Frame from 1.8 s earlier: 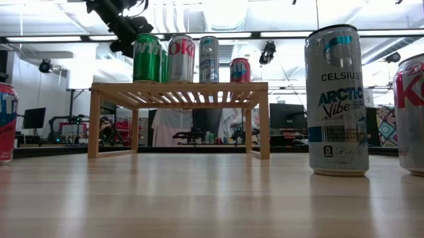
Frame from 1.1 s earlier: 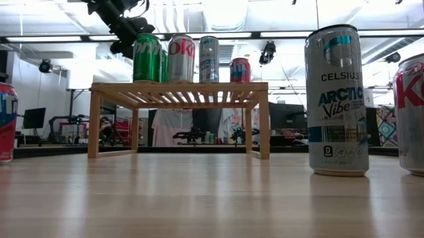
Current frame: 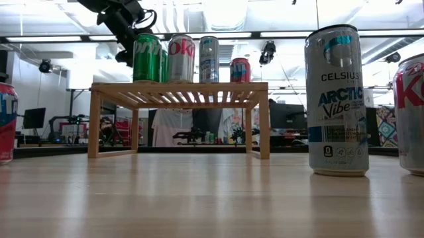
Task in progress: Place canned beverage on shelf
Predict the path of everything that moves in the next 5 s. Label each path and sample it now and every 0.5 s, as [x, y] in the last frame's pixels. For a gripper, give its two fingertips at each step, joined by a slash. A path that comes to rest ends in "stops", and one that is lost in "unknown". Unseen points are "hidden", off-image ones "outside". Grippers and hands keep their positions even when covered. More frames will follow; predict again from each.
robot's left gripper: [149, 73]/[160, 69] [153, 70]/[163, 66] [154, 68]/[163, 64] [160, 65]/[168, 60] [162, 66]/[170, 61] stops

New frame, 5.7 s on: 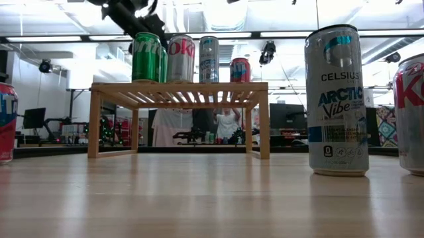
robot's left gripper: [162, 59]/[171, 53] [158, 29]/[160, 21] [145, 20]/[145, 14] [163, 23]/[163, 23] [172, 53]/[172, 53] [166, 58]/[166, 58] [164, 56]/[164, 56] [169, 56]/[169, 56] [166, 58]/[166, 58] [162, 51]/[162, 51] [154, 19]/[154, 19]
robot's right gripper: [228, 4]/[228, 4] [228, 4]/[228, 4] outside outside outside stops

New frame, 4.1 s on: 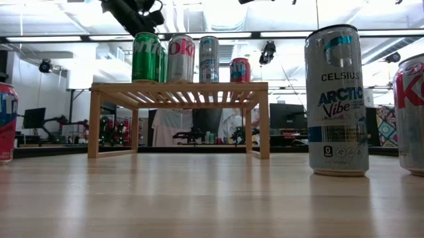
robot's left gripper: [165, 57]/[165, 57] [161, 43]/[161, 43] [152, 22]/[152, 22] [151, 43]/[151, 43] [154, 46]/[154, 46] [145, 13]/[145, 13] [137, 17]/[137, 17] [140, 36]/[140, 36] [145, 39]/[145, 39] [128, 42]/[128, 42] [135, 49]/[135, 49]
robot's right gripper: [239, 3]/[239, 3] [239, 3]/[239, 3] [239, 3]/[239, 3] [238, 5]/[238, 5] [238, 5]/[238, 5] [238, 2]/[238, 3] outside outside outside outside outside

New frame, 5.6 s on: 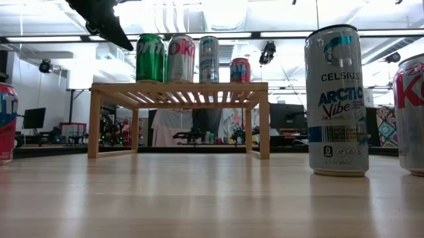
Celsius Arctic Vibe can: [337, 101] [337, 101] [337, 101] [337, 101] [337, 101] [337, 101] [337, 101] [337, 101] [335, 101] [334, 101] [312, 91]
robot's left gripper: [132, 49]/[132, 49] [139, 24]/[139, 24] outside outside outside outside outside outside outside stops
robot's right gripper: outside outside outside outside outside outside outside/[353, 26] [320, 12]/[346, 38] [314, 34]/[341, 56] [313, 51]/[335, 66] [297, 50]/[315, 62]

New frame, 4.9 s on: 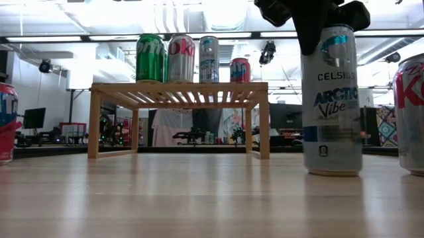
Celsius Arctic Vibe can: [331, 101] [237, 52] [195, 40] [178, 30] [170, 18] [161, 6] hidden hidden hidden hidden [166, 2]
robot's left gripper: outside outside [181, 20]/outside [185, 41]/[181, 24] [182, 40]/[179, 31] outside outside outside outside outside outside
robot's right gripper: [309, 54]/[327, 66] [236, 9]/[251, 29] [203, 0]/[215, 21] outside/[201, 11] outside/[195, 2] outside outside outside outside outside outside

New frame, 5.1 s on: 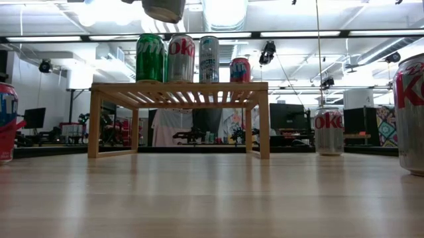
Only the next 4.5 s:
Celsius Arctic Vibe can: [166, 2] [194, 4] [223, 25] [214, 40] [213, 50] [213, 52] [215, 54] stops
robot's left gripper: outside outside outside [139, 0]/outside [136, 5]/[138, 7] stops
robot's right gripper: outside outside outside/[224, 2] [206, 9]/[213, 21] [205, 20]/[213, 31] [206, 20]/[215, 30] [205, 24]/[214, 33] [206, 26]/[215, 35] [206, 28]/[216, 37] [206, 27]/[218, 38]

